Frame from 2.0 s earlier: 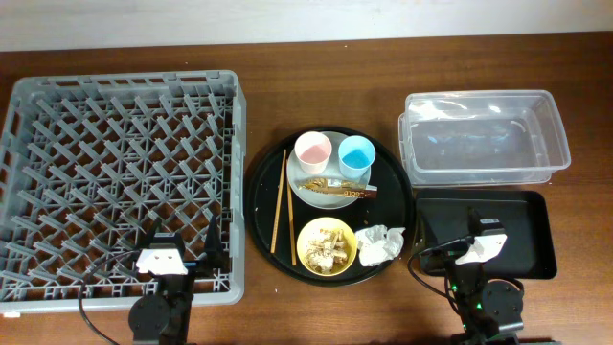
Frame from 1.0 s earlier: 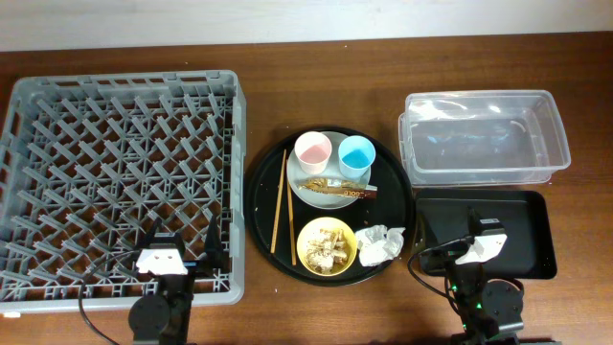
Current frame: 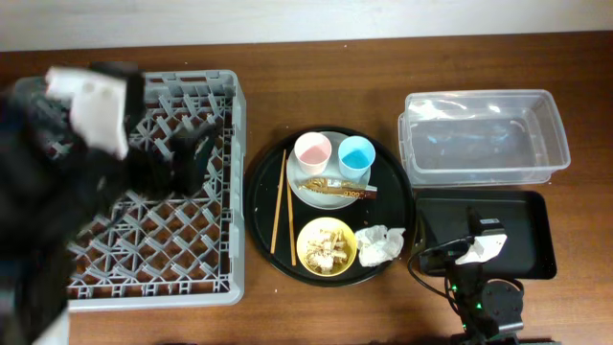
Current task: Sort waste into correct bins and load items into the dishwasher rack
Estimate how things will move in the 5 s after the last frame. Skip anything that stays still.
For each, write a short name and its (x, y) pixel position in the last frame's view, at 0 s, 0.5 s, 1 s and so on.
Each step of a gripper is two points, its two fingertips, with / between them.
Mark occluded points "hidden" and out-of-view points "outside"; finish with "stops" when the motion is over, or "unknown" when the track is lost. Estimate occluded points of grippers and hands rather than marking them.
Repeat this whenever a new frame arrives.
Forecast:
wooden chopstick: (279, 201) (279, 201) (279, 201) (281, 200) (282, 199) (279, 196) (245, 157) (222, 176) stops
robot's left gripper: (149, 113)/(215, 133) (279, 205)/(289, 206) (276, 207)/(284, 209) (279, 208)/(279, 208) (255, 181)/(272, 181) (277, 204)/(285, 205) (241, 171)/(241, 171) (219, 181)/(225, 181) (257, 179)/(267, 180) (284, 213)/(295, 212) (289, 213)/(289, 213)

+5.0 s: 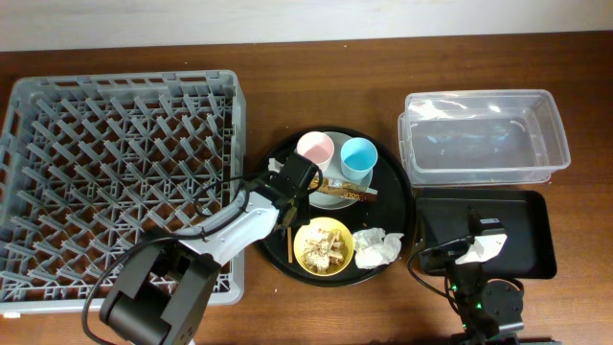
wooden chopstick: (289, 212) (263, 210) (236, 207) (220, 206) stops
crumpled white napkin: (376, 247) (376, 247) (376, 247) (376, 247) (376, 247) (376, 247) (390, 181) (448, 153) (453, 156) stops
robot's left gripper: (289, 213)/(289, 213) (208, 186)/(208, 186) (211, 182)/(241, 182) (249, 198)/(292, 198) (249, 198)/(292, 198) (250, 198)/(292, 199) (250, 198)/(292, 199) (250, 198)/(292, 198) (229, 192)/(273, 183) (178, 193)/(223, 172) (178, 193)/(223, 172)
robot's right gripper: (421, 210)/(467, 208) (421, 210)/(467, 208) (421, 211)/(467, 208) (447, 232)/(504, 226) (404, 244)/(435, 253) (361, 238)/(396, 242) (391, 159)/(391, 159) (449, 122)/(489, 138) (325, 186)/(349, 196) (327, 187)/(340, 197) (332, 188)/(342, 198)

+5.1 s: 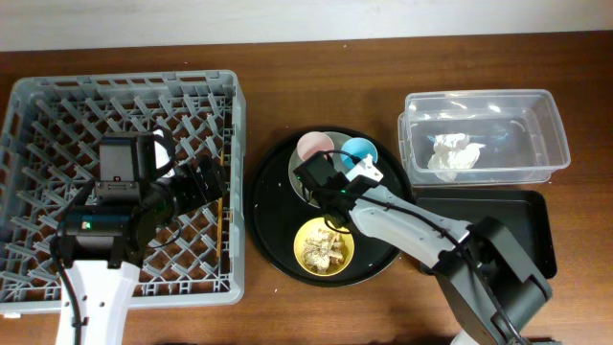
yellow bowl: (324, 246) (324, 246) (324, 246) (324, 246) (324, 246) (331, 244) (348, 239) (365, 233) (408, 219) (456, 203) (482, 193)
food scraps: (324, 249) (324, 249) (324, 249) (324, 249) hidden hidden hidden (368, 236) (408, 235) (458, 234) (486, 231)
robot's right gripper: (332, 187)/(344, 199) (334, 187)/(342, 195) (343, 190)/(343, 190) (497, 122)/(519, 158) (295, 259)/(319, 247) (319, 250)/(331, 244) (326, 238)/(341, 233) (338, 242)/(339, 242) (428, 190)/(429, 190) (474, 194)/(474, 194) (494, 186)/(494, 186)

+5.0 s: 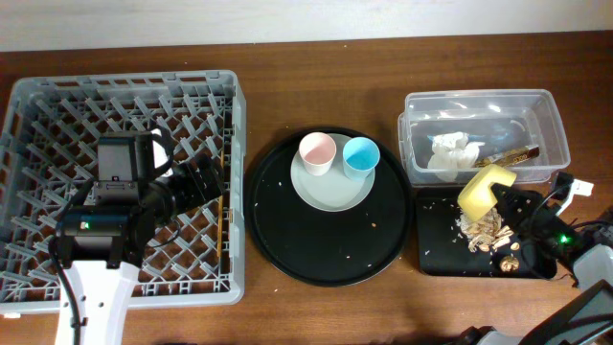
yellow bowl: (486, 192) (425, 214) (365, 236) (325, 251) stops
blue cup: (360, 157) (360, 157) (360, 157) (360, 157) (361, 156) (361, 151) (312, 169) (303, 180) (306, 185) (288, 175) (194, 99)
robot's left gripper: (176, 193)/(221, 171) (176, 193)/(221, 171) (176, 193)/(221, 171) (176, 193)/(221, 171) (176, 193)/(221, 171) (176, 192)/(221, 170) (294, 181)/(310, 204) (303, 181)/(306, 201) (303, 186)/(303, 206) (284, 171)/(287, 189) (174, 105)/(198, 94)
robot's right gripper: (494, 187)/(494, 187) (495, 185)/(495, 185) (331, 225)/(332, 225) (347, 168)/(373, 159) (349, 175)/(356, 169) (359, 161)/(360, 161) (329, 182)/(329, 181) (321, 193)/(319, 187) (332, 184)/(332, 184) (340, 188)/(340, 188) (408, 161)/(410, 159)

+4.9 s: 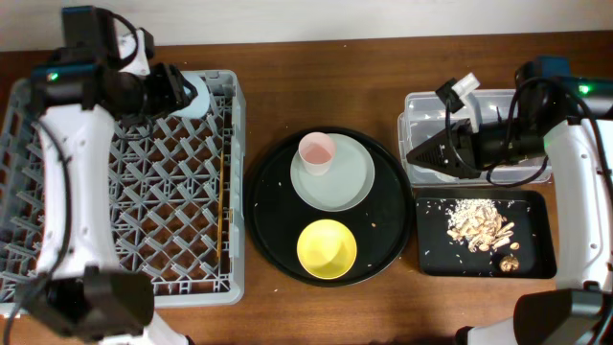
blue cup: (191, 97) (209, 112) (212, 125) (212, 123) (212, 121) hidden (212, 121) stops
pink cup: (317, 153) (317, 153) (317, 153) (317, 153) (317, 153) (352, 133) (344, 145) (346, 149) (322, 143) (228, 131) (209, 156)
robot's left gripper: (168, 103)/(193, 91) (191, 110)/(216, 103) (184, 116)/(222, 104) (149, 109)/(204, 93) (150, 109)/(204, 94) (249, 115)/(271, 134) (318, 141)/(334, 182) (331, 156)/(337, 181) (324, 152)/(331, 175) (209, 131)/(239, 134) (190, 161)/(218, 157)
robot's right gripper: (410, 157)/(412, 154) (403, 174)/(405, 172) (397, 178)/(409, 167) (301, 154)/(312, 145) (312, 149)/(313, 149) (374, 143)/(374, 142) (369, 162)/(369, 162) (375, 173)/(367, 150) (348, 175)/(348, 175) (395, 179)/(399, 174) (389, 202)/(392, 198)

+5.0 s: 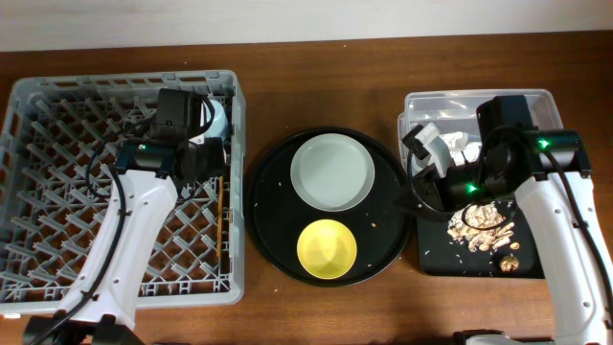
yellow bowl: (327, 249) (327, 249) (327, 249) (326, 248) (326, 248) (306, 238) (258, 210) (232, 203) (221, 210) (202, 219) (200, 221)
pink cup: (209, 156) (212, 172) hidden hidden (210, 169) stops
robot's left gripper: (190, 161)/(218, 157) (176, 162)/(225, 155) (253, 178)/(269, 177) (343, 253)/(355, 259) (349, 258)/(356, 262) (336, 251)/(343, 254) (307, 203)/(307, 203) (231, 195)/(231, 195) (215, 203)/(215, 203) (153, 208)/(167, 185) (205, 205)/(205, 205)
robot's right gripper: (389, 202)/(392, 198) (389, 202)/(393, 198) (394, 216)/(423, 191) (404, 217)/(436, 192) stops

